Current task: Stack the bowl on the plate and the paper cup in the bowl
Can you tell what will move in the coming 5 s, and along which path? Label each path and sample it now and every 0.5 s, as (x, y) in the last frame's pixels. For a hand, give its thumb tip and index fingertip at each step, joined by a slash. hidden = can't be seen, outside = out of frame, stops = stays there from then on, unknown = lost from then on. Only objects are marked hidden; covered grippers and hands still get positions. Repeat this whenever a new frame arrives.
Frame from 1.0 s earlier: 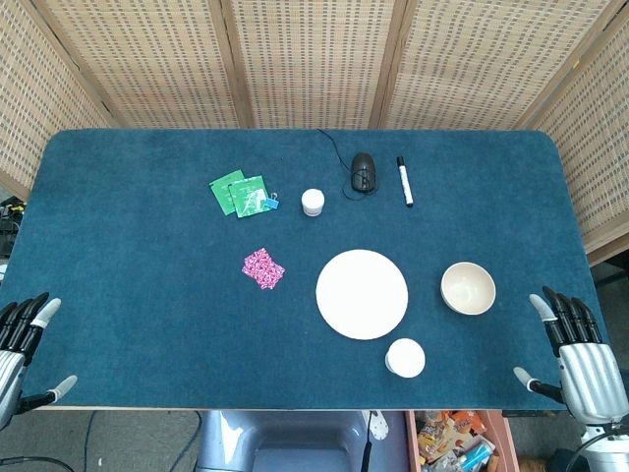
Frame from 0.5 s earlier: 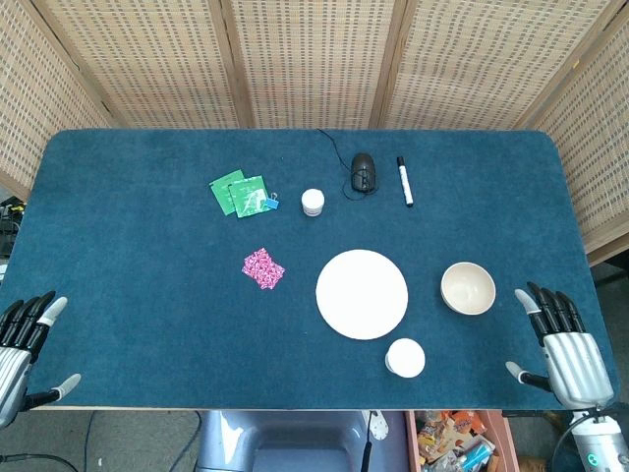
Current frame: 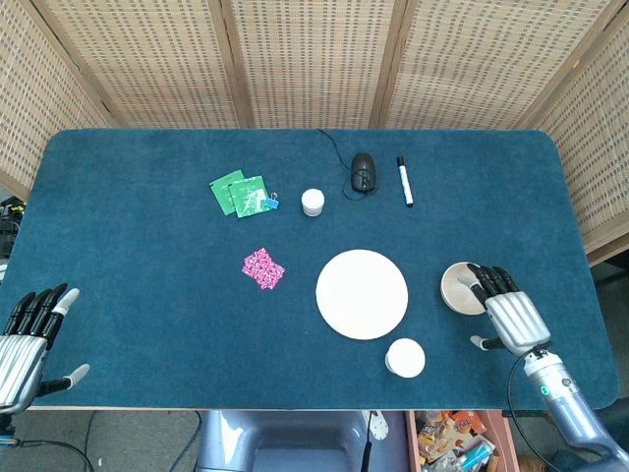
beige bowl: (468, 288) (467, 288) (459, 282) (432, 268) (390, 260) (359, 273) (366, 283) (371, 283) stops
right robot hand: (472, 338)/(460, 278) (466, 328)/(461, 286) (459, 313)/(457, 287) (441, 296)/(439, 275) (405, 287)/(398, 267) (379, 294)/(367, 278) (387, 304)/(366, 281) (407, 320)/(372, 287) (422, 348)/(390, 321) (417, 371)/(399, 358) (417, 371)/(401, 359)

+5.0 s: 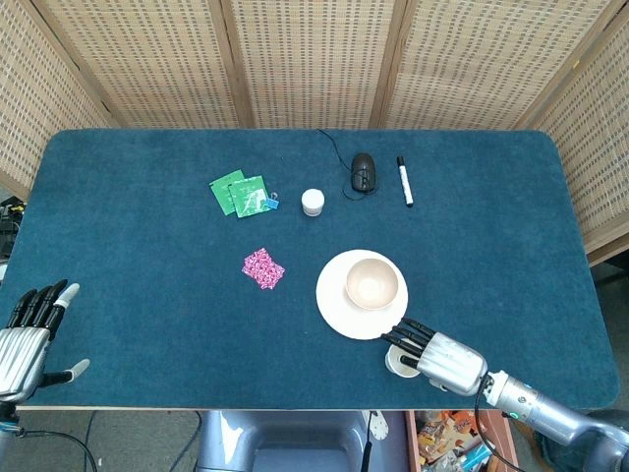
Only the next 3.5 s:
white paper cup: (405, 358) (399, 357) (384, 309) (377, 278) (377, 270) (378, 281) stops
right robot hand: (417, 371)/(401, 359) (414, 370)/(400, 357) (401, 319)/(391, 305) (391, 287)/(381, 272) (389, 278)/(379, 264) (395, 290)/(383, 273) (398, 307)/(375, 287) (422, 319)/(399, 272)

